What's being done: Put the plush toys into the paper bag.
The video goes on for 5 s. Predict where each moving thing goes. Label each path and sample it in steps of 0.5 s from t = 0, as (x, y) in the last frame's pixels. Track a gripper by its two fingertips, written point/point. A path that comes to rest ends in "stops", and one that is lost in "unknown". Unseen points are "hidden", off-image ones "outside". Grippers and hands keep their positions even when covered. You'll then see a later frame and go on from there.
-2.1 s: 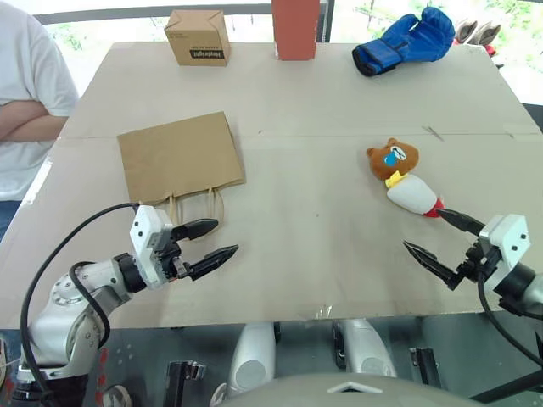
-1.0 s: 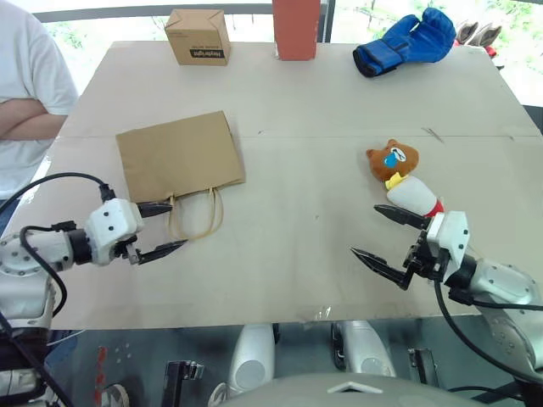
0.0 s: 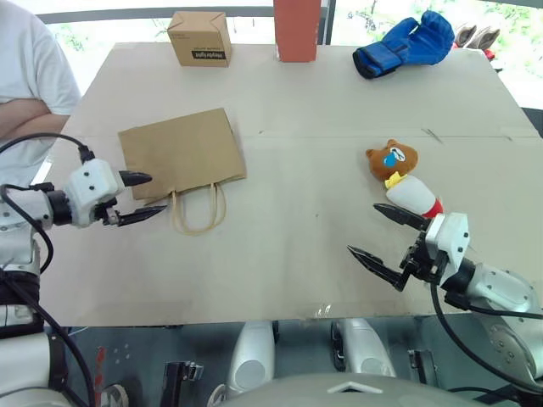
brown paper bag: (182, 155) (184, 155) (197, 160) (227, 174) (256, 188) (264, 195) (263, 193) (270, 194) (266, 191) (266, 188) (266, 187)
white and red rocket plush: (413, 195) (413, 195) (413, 195) (413, 195) (413, 195) (413, 195) (413, 195) (413, 195) (410, 193) (376, 188) (307, 186)
left gripper: (153, 177)/(167, 206) (174, 182)/(185, 212) (207, 175)/(216, 202) (249, 157)/(255, 173) (290, 139)/(294, 145) (279, 99)/(282, 101) (263, 84)/(266, 86) (278, 113)/(281, 114) (274, 105)/(277, 107) (277, 99)/(281, 100) (285, 99)/(289, 100)
right gripper: (372, 204)/(347, 246) (375, 205)/(348, 245) (360, 206)/(336, 241) (319, 209)/(304, 230) (277, 211)/(272, 220) (265, 215)/(264, 219) (290, 204)/(285, 213) (382, 178)/(360, 205) (419, 194)/(407, 209) (385, 190)/(380, 199) (322, 182)/(319, 197)

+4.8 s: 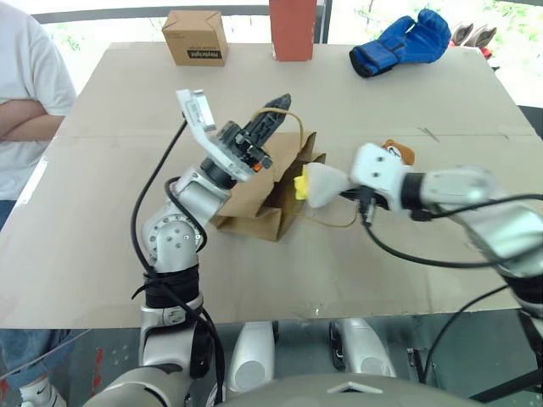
brown paper bag: (267, 187) (265, 185) (263, 181) (259, 177) (248, 176) (235, 170) (255, 177) (238, 171) (230, 171) (249, 175) (266, 174)
white and red rocket plush: (327, 185) (276, 188) (264, 185) (266, 181) hidden hidden (260, 187) hidden hidden hidden (255, 177)
brown bear head plush: (393, 159) (393, 159) (390, 159) (357, 167) (279, 188) (255, 182) (279, 184) (266, 189) (257, 192) (263, 189) (277, 191)
left gripper: (287, 94)/(290, 96) (283, 105)/(287, 107) (276, 95)/(280, 96) (279, 84)/(282, 85) (290, 85)/(294, 87) (273, 91)/(276, 93) (282, 95)/(286, 98) (292, 95)/(296, 98) (284, 93)/(287, 96) (274, 70)/(278, 73) (269, 53)/(273, 56)
right gripper: (340, 185)/(337, 193) (295, 177)/(293, 203) (348, 156)/(343, 179) (346, 158)/(343, 174) (277, 180)/(274, 194) (250, 174)/(246, 188) (282, 178)/(277, 191) (264, 181)/(258, 202) (283, 183)/(272, 214) (341, 195)/(319, 215) (321, 204)/(314, 208)

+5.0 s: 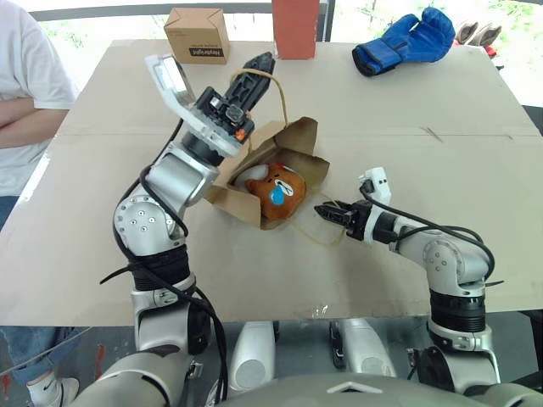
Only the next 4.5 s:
brown paper bag: (266, 174) (266, 164) (306, 149) (311, 156) (319, 157) (317, 156) (327, 153) (328, 152) (331, 153) (350, 155)
brown bear head plush: (277, 191) (267, 176) (307, 152) (322, 151) (331, 150) (329, 149) (332, 144) (331, 143) (336, 143) (355, 144)
left gripper: (269, 53)/(273, 56) (255, 33)/(259, 37) (276, 81)/(279, 84) (262, 105)/(264, 107) (248, 136)/(258, 149) (260, 144)/(273, 161) (280, 156)/(295, 180) (305, 151)/(321, 165) (296, 146)/(312, 163) (317, 147)/(322, 152)
right gripper: (321, 204)/(314, 208) (314, 164)/(311, 167) (341, 142)/(335, 147) (374, 150)/(358, 160) (420, 139)/(413, 145) (372, 185)/(369, 191) (312, 181)/(310, 188) (304, 193)/(303, 200) (373, 195)/(353, 219) (417, 197)/(380, 232)

